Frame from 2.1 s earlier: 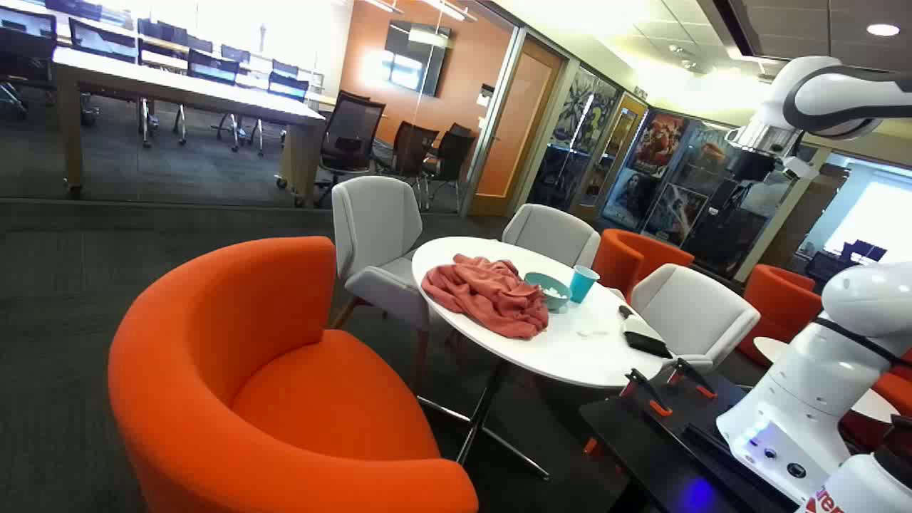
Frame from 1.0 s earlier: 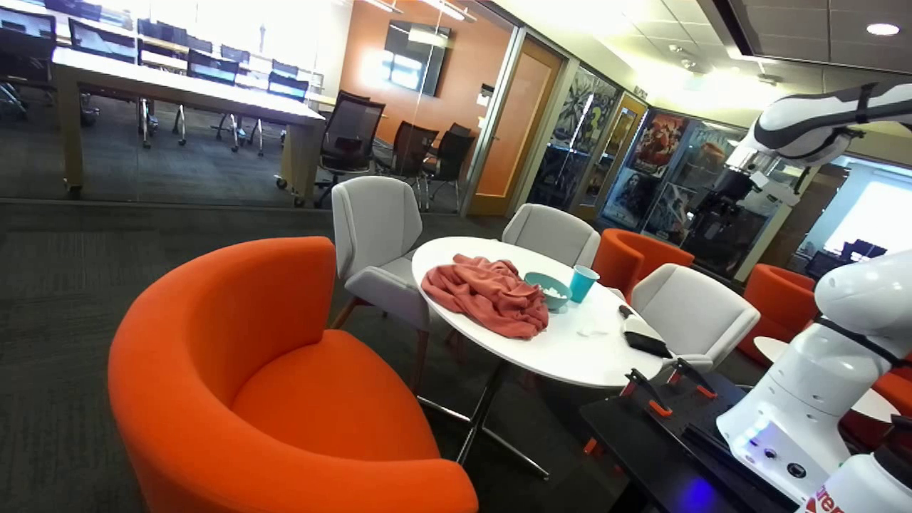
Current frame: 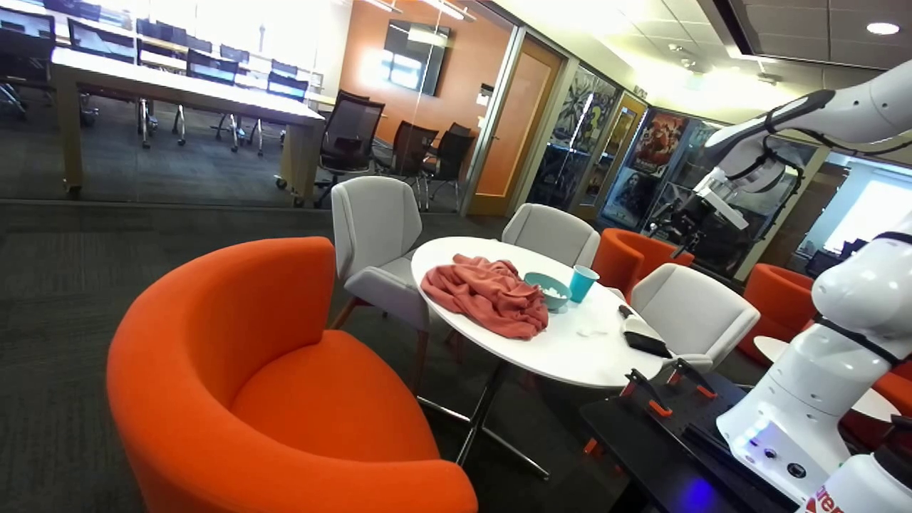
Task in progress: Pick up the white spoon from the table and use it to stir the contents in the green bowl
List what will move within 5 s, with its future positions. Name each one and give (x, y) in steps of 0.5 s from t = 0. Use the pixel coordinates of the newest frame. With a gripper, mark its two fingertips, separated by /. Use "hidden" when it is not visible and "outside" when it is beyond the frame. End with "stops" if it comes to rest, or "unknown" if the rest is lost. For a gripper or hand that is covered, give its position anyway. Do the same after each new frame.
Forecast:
gripper: (670, 257)/(649, 238) (649, 269)/(628, 247) (631, 295)/(610, 275) (621, 313)/(601, 295) (620, 316)/(600, 297) (611, 338)/(590, 321) (612, 342)/(591, 325) (618, 344)/(596, 327) (614, 337)/(593, 322) (606, 336)/(585, 323) (605, 336)/(585, 323)

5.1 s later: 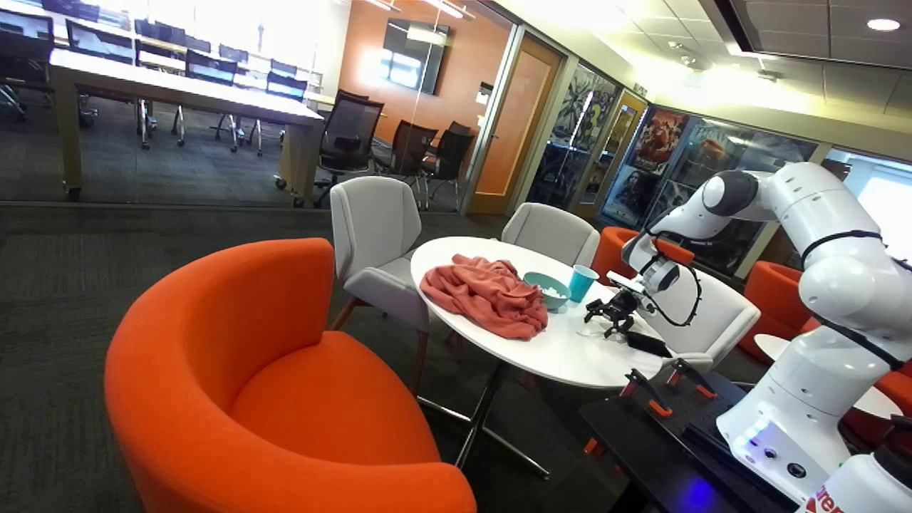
white spoon: (593, 333) (593, 333) (593, 333) (592, 333) (595, 326) (602, 312) (604, 304) (595, 287) (583, 275) (578, 278) (569, 279)
gripper: (605, 337)/(585, 323) (603, 338)/(585, 324) (601, 338)/(592, 332) (600, 338)/(597, 336) (603, 333)/(600, 331) (613, 312)/(610, 309) (616, 308)/(613, 306) (617, 288)/(613, 286) (594, 266)/(591, 264) (591, 270)/(588, 268) (581, 267)/(577, 265)

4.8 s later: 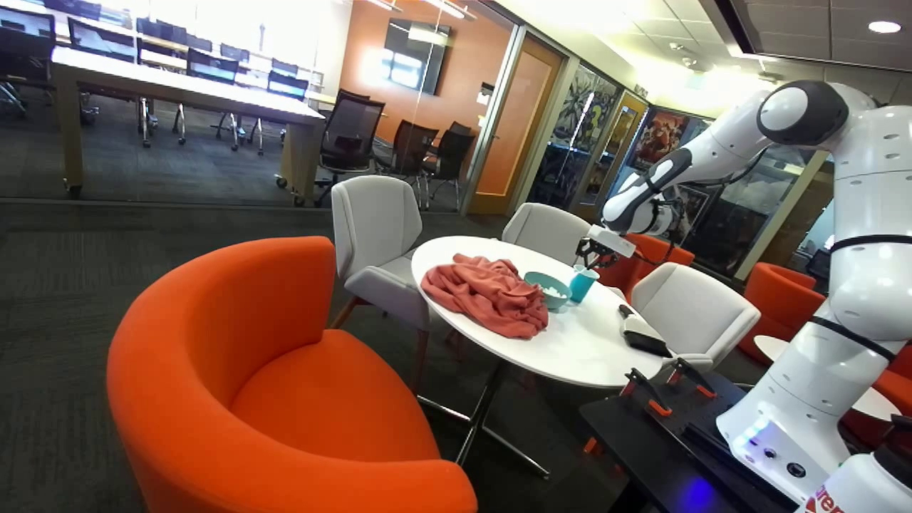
white spoon: (574, 279) (561, 279) (559, 289) (562, 287) (561, 288) (552, 283) (544, 279) (542, 279) (540, 279) (546, 283) (553, 289)
gripper: (588, 269)/(585, 268) (570, 267)/(567, 266) (566, 282)/(562, 281) (574, 280)/(571, 279) (571, 279)/(567, 278) (562, 275)/(559, 274) (554, 271)/(550, 270) (543, 275)/(540, 274) (545, 272)/(542, 271) (554, 276)/(551, 275) (560, 282)/(557, 281)

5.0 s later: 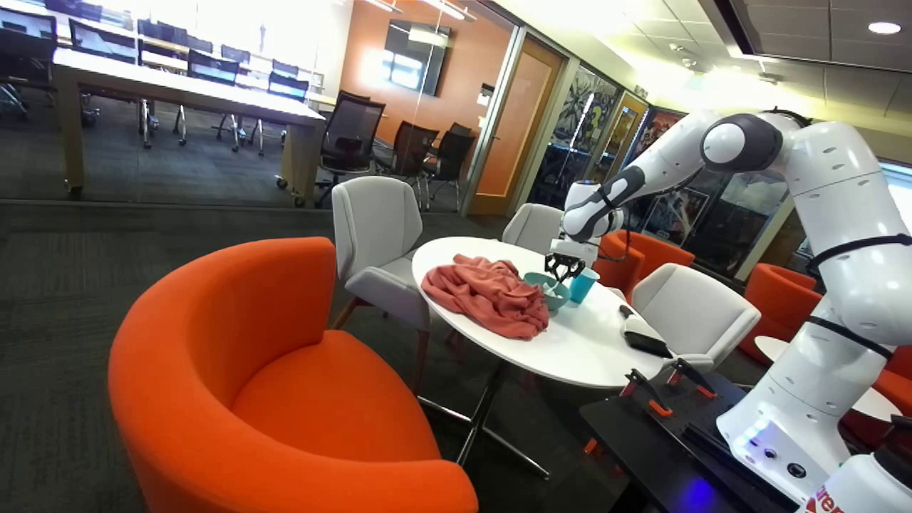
white spoon: (553, 289) (561, 289) (567, 286) (565, 285) (559, 283) (555, 284) (548, 284) (543, 284) (545, 284) (554, 277) (570, 273)
gripper: (560, 282)/(557, 281) (569, 282)/(565, 281) (576, 278)/(572, 277) (572, 274)/(569, 274) (567, 275)/(563, 274) (563, 275)/(559, 274) (556, 277)/(553, 276) (547, 280)/(544, 279) (553, 278)/(550, 276) (562, 270)/(559, 269) (578, 266)/(575, 265)

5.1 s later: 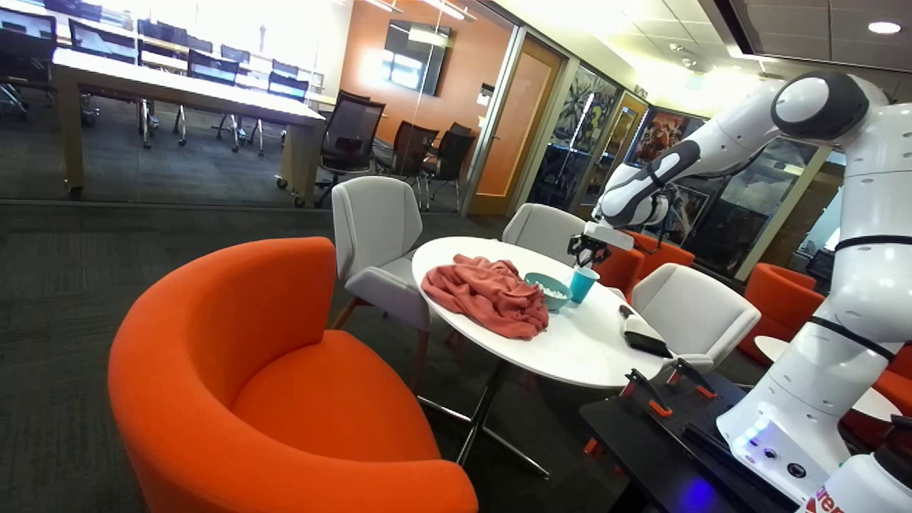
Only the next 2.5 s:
white spoon: (573, 272) (591, 285) (603, 309) (598, 331) (601, 339) (605, 344)
gripper: (580, 267)/(577, 265) (601, 279)/(598, 277) (610, 303)/(606, 301) (608, 328)/(604, 326) (614, 332)/(601, 327) (620, 311)/(594, 298)

